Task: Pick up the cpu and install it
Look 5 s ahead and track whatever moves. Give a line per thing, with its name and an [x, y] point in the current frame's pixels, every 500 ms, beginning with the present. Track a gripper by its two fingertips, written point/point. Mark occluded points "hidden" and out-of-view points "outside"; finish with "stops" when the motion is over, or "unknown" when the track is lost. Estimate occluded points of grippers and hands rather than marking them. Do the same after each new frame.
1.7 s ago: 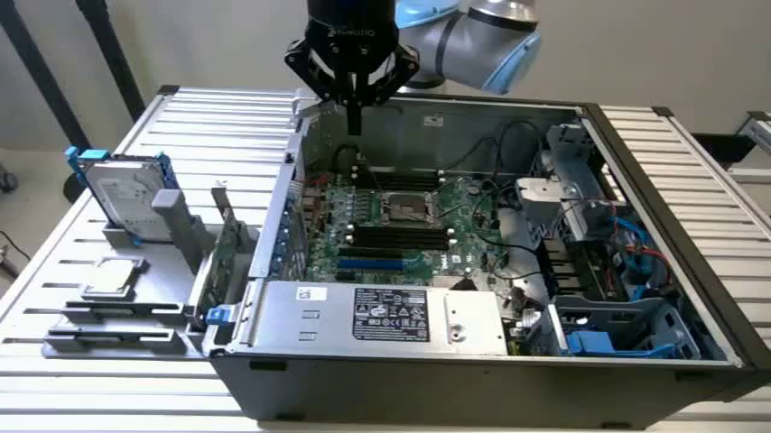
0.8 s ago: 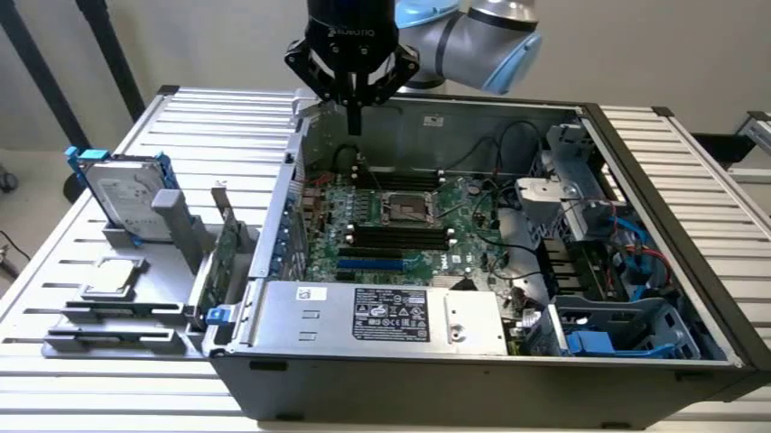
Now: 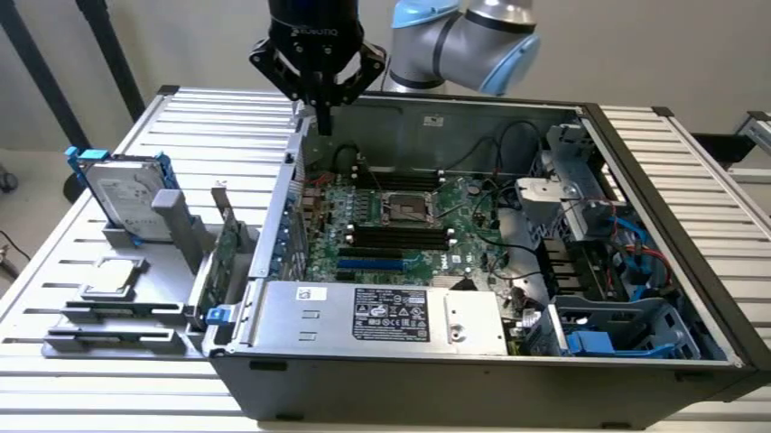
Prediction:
gripper: [328, 131]/[328, 131] [308, 132]/[307, 131] [287, 132]/[287, 131] [266, 131]/[265, 131] [245, 131]/[244, 131] [224, 131]/[224, 131] [203, 131]/[202, 131] [181, 132]/[181, 132] [160, 134]/[159, 134] [139, 136]/[139, 136] [118, 139]/[118, 139]

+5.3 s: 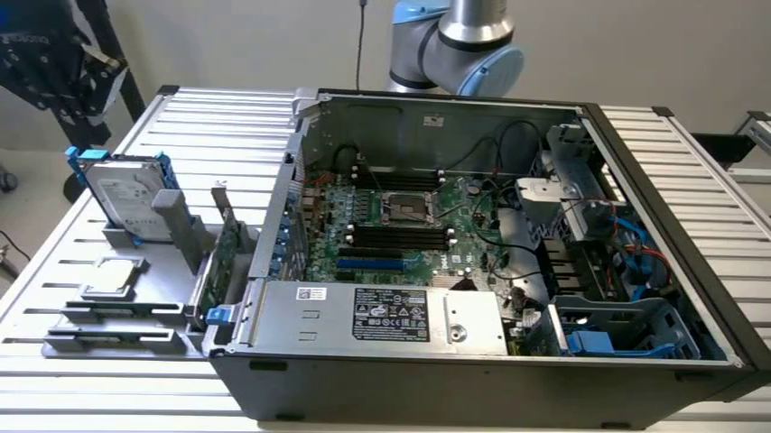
gripper: [106, 141]/[105, 141] [85, 144]/[85, 144] [68, 147]/[68, 147] [68, 147]/[68, 147] [68, 147]/[67, 147] [68, 147]/[67, 147] [78, 148]/[58, 147] [86, 151]/[46, 149] [89, 163]/[38, 160] [86, 178]/[35, 174] [88, 187]/[38, 184]

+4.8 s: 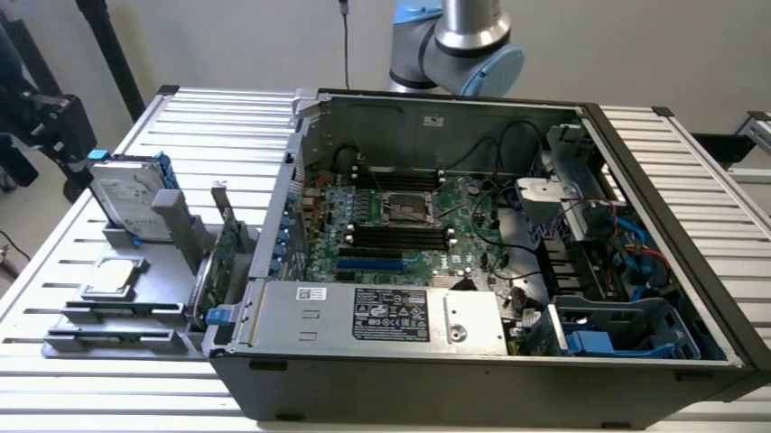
gripper: [87, 185]/[36, 181] [91, 191]/[40, 188] [95, 197]/[45, 195] [99, 203]/[49, 201] [102, 208]/[54, 207] [106, 214]/[58, 212] [109, 219]/[62, 218] [110, 223]/[63, 221] [111, 227]/[64, 225] [113, 233]/[67, 231] [116, 239]/[70, 237]

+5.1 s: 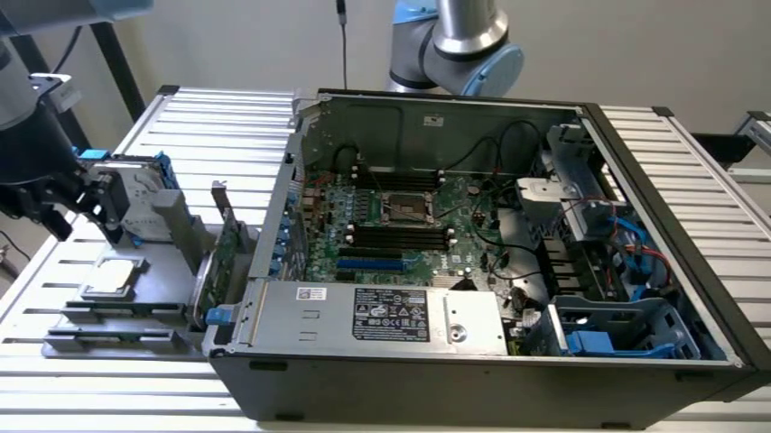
gripper: [117, 240]/[71, 238] [120, 246]/[74, 244] [122, 252]/[77, 250] [125, 257]/[80, 255] [127, 261]/[83, 260] [130, 266]/[87, 265] [133, 270]/[90, 269] stops

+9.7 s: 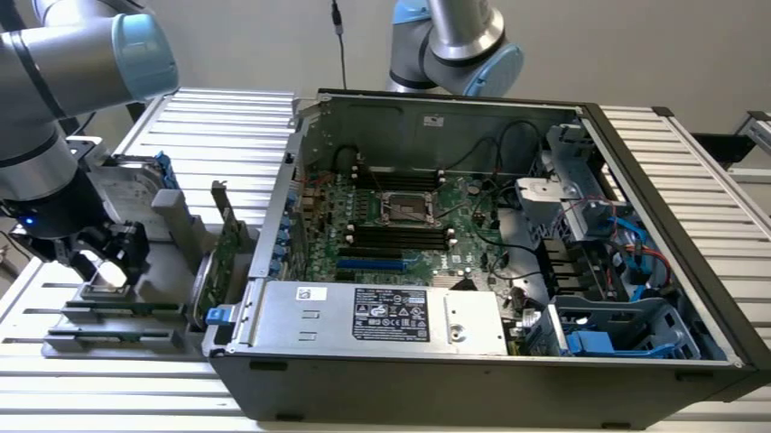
silver square CPU: [111, 277] [111, 277] [111, 277] [111, 277] [111, 277] [111, 277] [111, 277] [107, 271] [103, 266] [96, 255] [88, 243]
gripper: [136, 281]/[94, 279] [136, 281]/[94, 279] [133, 281]/[97, 280] [133, 282]/[97, 280] [133, 281]/[97, 280] [133, 281]/[98, 280] [132, 281]/[98, 280] [130, 278]/[95, 277] [124, 270]/[89, 269] [117, 259]/[80, 258] [109, 248]/[71, 247]

